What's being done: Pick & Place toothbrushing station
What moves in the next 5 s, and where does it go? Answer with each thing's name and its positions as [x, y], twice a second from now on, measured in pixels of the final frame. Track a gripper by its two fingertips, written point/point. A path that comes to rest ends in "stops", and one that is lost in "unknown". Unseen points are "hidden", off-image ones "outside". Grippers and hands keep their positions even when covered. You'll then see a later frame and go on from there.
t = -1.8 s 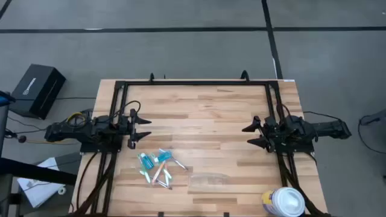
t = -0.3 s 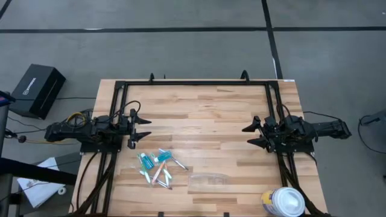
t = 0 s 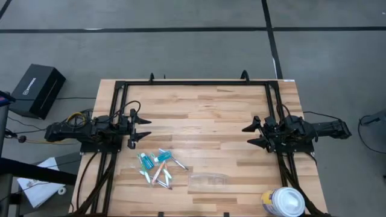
robot's left gripper: [152, 123]/[152, 132] [152, 123]/[152, 133] [152, 123]/[152, 132] [152, 123]/[152, 133] [146, 117]/[145, 126] [134, 106]/[130, 115] [167, 102]/[164, 113] [172, 107]/[166, 118] [168, 105]/[161, 114] [170, 105]/[163, 112] [174, 120]/[175, 127]
robot's right gripper: [246, 140]/[242, 131] [246, 140]/[242, 131] [246, 140]/[242, 131] [248, 136]/[243, 127] [275, 116]/[270, 104] [267, 106]/[262, 96] [248, 102]/[246, 89] [243, 89]/[239, 79] [235, 91]/[232, 82] [236, 88]/[232, 78] [224, 82]/[220, 71]

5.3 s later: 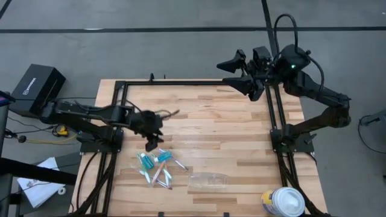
teal toothpaste tube: [163, 157] [163, 157] [163, 157] [163, 157] [163, 157] [164, 155] [165, 140] [167, 117] [172, 107] [175, 101] [175, 98]
robot's left gripper: [162, 136]/[163, 142] [153, 148]/[154, 156] [155, 151]/[157, 159] [154, 155]/[156, 163] [155, 155]/[158, 163] [154, 160]/[155, 163] [159, 149]/[160, 150] [170, 126]/[170, 127] [178, 115]/[177, 117] [182, 108]/[181, 111] [182, 108]/[180, 111]
robot's right gripper: [222, 78]/[217, 66] [223, 76]/[217, 63] [223, 77]/[218, 64] [224, 79]/[218, 66] [224, 79]/[218, 66] [225, 77]/[218, 64] [225, 74]/[219, 61] [220, 81]/[216, 67] [205, 98]/[197, 93] [193, 101]/[185, 97] [186, 97]/[180, 92]

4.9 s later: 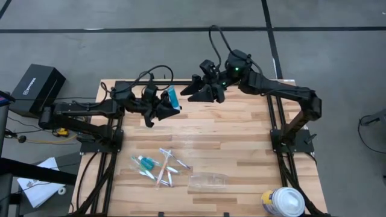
teal toothpaste tube: [174, 98] [181, 100] [188, 99] [188, 97] [189, 87] [193, 60] [183, 40] [169, 47] [166, 52] stops
robot's left gripper: [182, 108]/[180, 111] [188, 111]/[187, 113] [194, 108]/[193, 110] [194, 108]/[192, 110] [194, 107]/[192, 111] [179, 89]/[179, 94] [158, 76]/[161, 81] [150, 67]/[154, 71] [154, 59]/[160, 66] [157, 58]/[163, 65] [157, 56]/[162, 62]
robot's right gripper: [187, 98]/[181, 93] [185, 94]/[180, 88] [185, 97]/[180, 92] [183, 96]/[182, 93] [185, 86]/[184, 85] [189, 53]/[189, 53] [182, 35]/[181, 36] [171, 39]/[171, 40] [168, 45]/[167, 46] stops

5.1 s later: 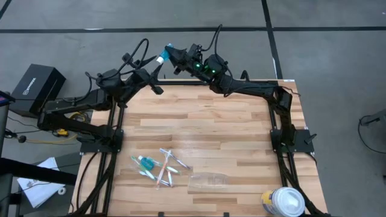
teal toothpaste tube: [165, 54] [166, 54] [167, 53] [167, 53] [166, 59] [165, 64] [169, 85] [183, 130] [190, 152] [195, 170] [193, 172]
robot's left gripper: [156, 55]/[162, 61] [159, 57]/[165, 64] [160, 57]/[166, 63] [161, 58]/[164, 62] [160, 57]/[163, 61] [154, 57]/[158, 60] [166, 90]/[168, 93] [176, 128]/[178, 130] [179, 151]/[181, 152] [191, 166]/[193, 168] [188, 168]/[191, 170]
robot's right gripper: [166, 47]/[165, 48] [166, 47]/[166, 48] [167, 46]/[166, 47] [167, 46]/[166, 47] [174, 36]/[169, 41] [201, 11]/[193, 13] outside [259, 3]/outside [261, 19]/[252, 12] [284, 26]/[273, 16] [287, 27]/[275, 18]

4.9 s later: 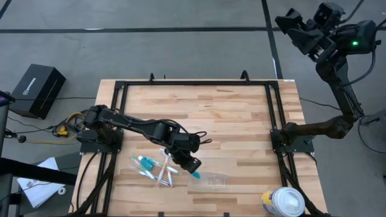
teal toothpaste tube: [193, 172] [195, 171] [206, 174] [202, 174] [199, 173] [195, 171] [192, 168] [189, 165] stops
clear plastic holder: [208, 181] [208, 181] [208, 181] [208, 181] [205, 179] [201, 177] [197, 173] [192, 169] stops
robot's left gripper: [188, 168]/[190, 170] [190, 166]/[192, 168] [201, 170]/[204, 172] [198, 171]/[201, 173] [198, 170]/[201, 171] [194, 172]/[197, 174] [190, 165]/[192, 167] [187, 161]/[190, 163] [185, 160]/[188, 162] [185, 158]/[193, 163] [193, 147]/[200, 151]
robot's right gripper: [287, 29]/[276, 19] [290, 33]/[280, 23] [297, 46]/[287, 34] [304, 54]/[293, 42] [307, 57]/[296, 44] [307, 60]/[296, 46] [305, 60]/[295, 45] [305, 60]/[295, 45] [305, 60]/[295, 45] [306, 60]/[295, 45] [309, 61]/[298, 45]

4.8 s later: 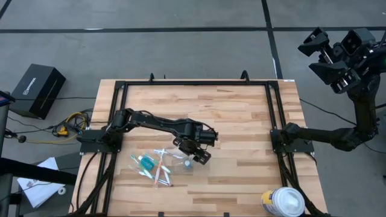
robot's left gripper: [189, 154]/[196, 159] [190, 111]/[198, 114] [147, 103]/[155, 102] [147, 113]/[153, 110] [142, 102]/[146, 101] [141, 101]/[145, 99] [148, 125]/[153, 124] [146, 145]/[154, 143] [144, 150]/[151, 150] [135, 152]/[136, 159] [138, 151]/[135, 159]
robot's right gripper: [306, 62]/[296, 46] [311, 61]/[300, 45] [306, 58]/[294, 44] [278, 41]/[270, 32] [267, 34]/[258, 26] [272, 41]/[262, 30] [277, 52]/[265, 39] [271, 54]/[259, 42] [264, 51]/[253, 41] [266, 46]/[253, 36] [253, 53]/[244, 39]

